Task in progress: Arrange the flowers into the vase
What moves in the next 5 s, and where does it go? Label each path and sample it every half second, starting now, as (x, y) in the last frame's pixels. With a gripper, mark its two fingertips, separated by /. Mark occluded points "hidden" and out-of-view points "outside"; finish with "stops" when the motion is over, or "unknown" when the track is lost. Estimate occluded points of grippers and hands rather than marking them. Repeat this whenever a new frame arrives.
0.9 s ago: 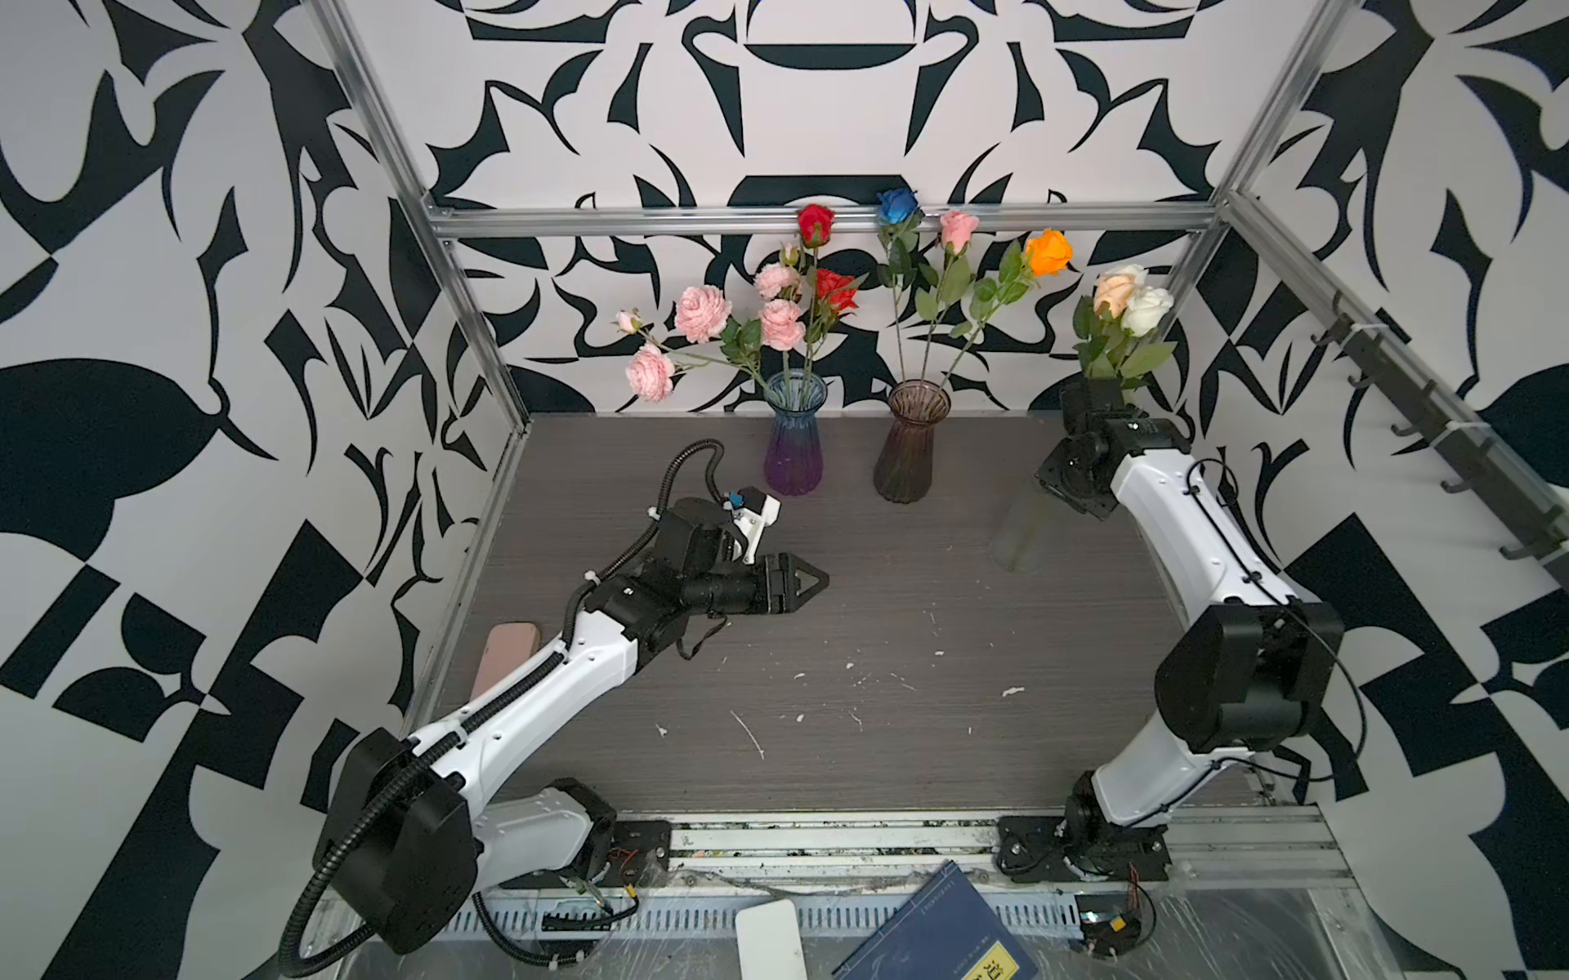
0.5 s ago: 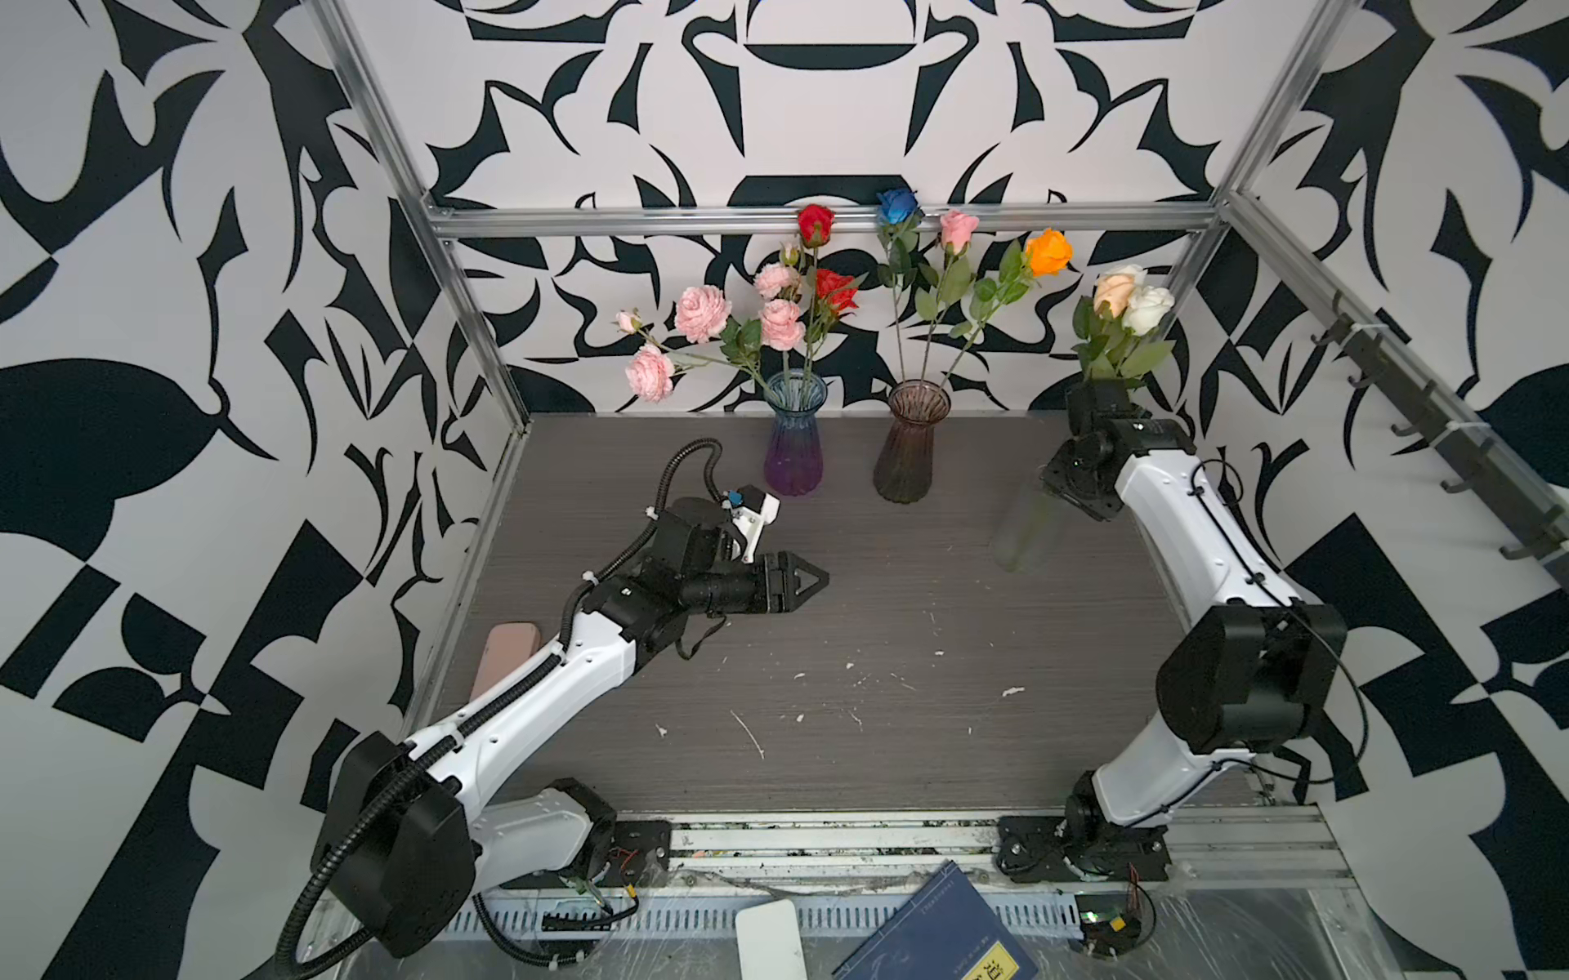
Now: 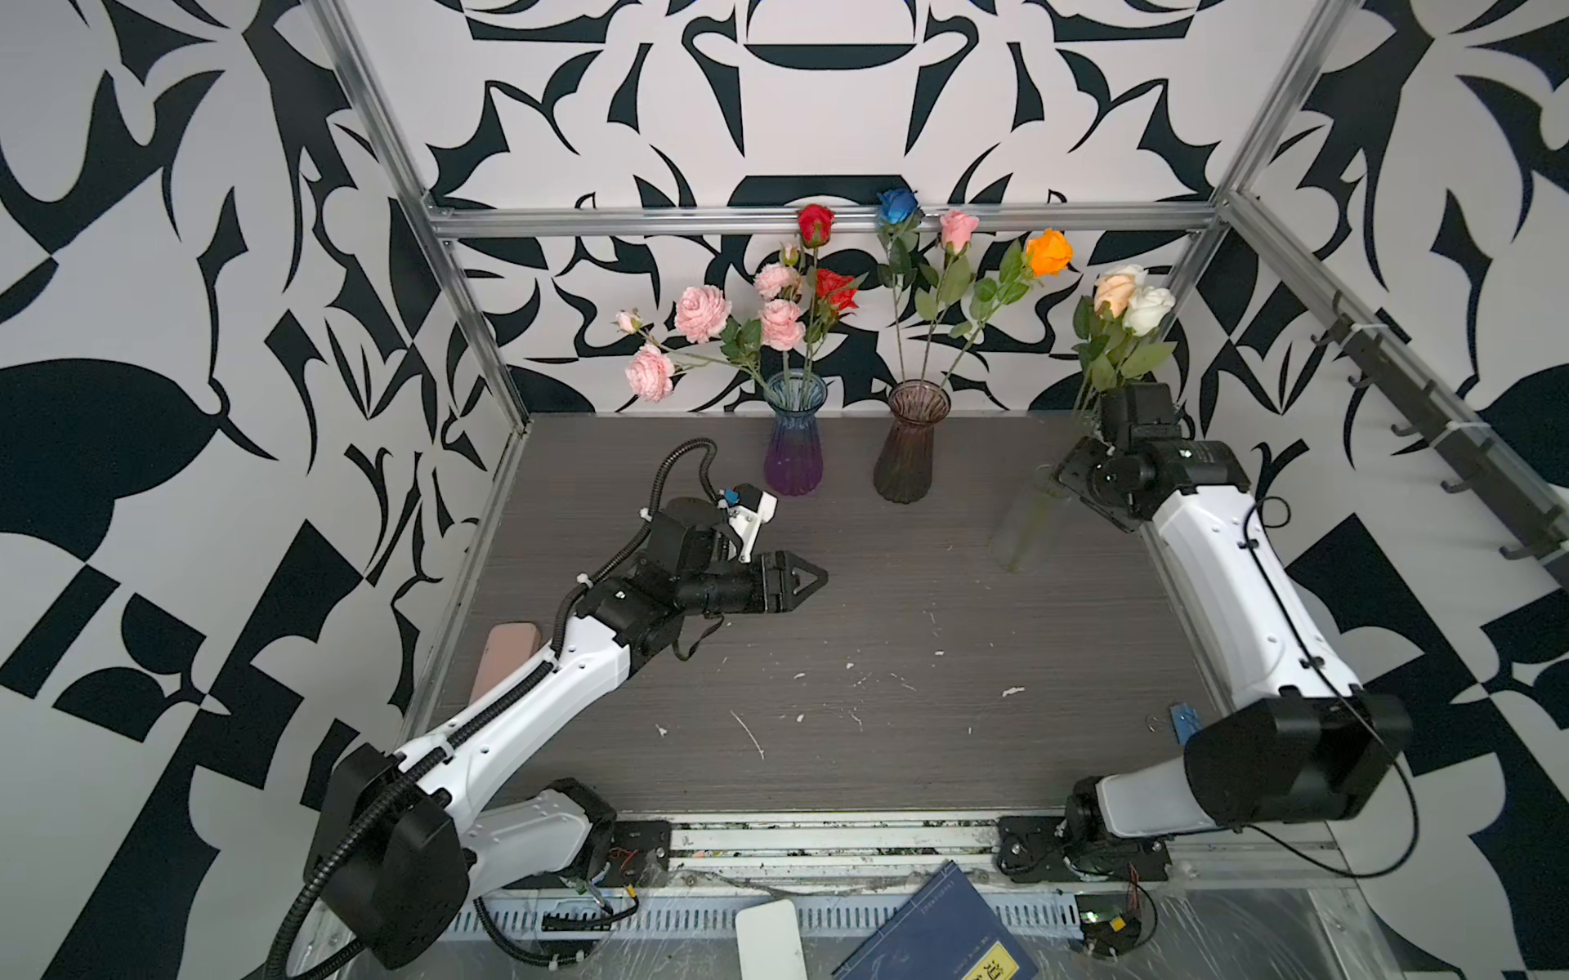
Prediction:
robot's left gripper: (798, 577)/(825, 575) (772, 562)/(804, 565) (689, 572)/(743, 576) (626, 578)/(694, 586) (621, 569)/(687, 574) (611, 564)/(675, 562) (570, 564)/(634, 551) (576, 562)/(638, 554) (589, 553)/(649, 549) (602, 554)/(660, 555) (608, 553)/(665, 555)
robot's right gripper: (1072, 474)/(1113, 503) (1063, 529)/(1102, 552) (1026, 604)/(1084, 629) (1027, 601)/(1090, 614) (1010, 597)/(1070, 604) (1004, 568)/(1065, 574) (998, 561)/(1058, 565) stops

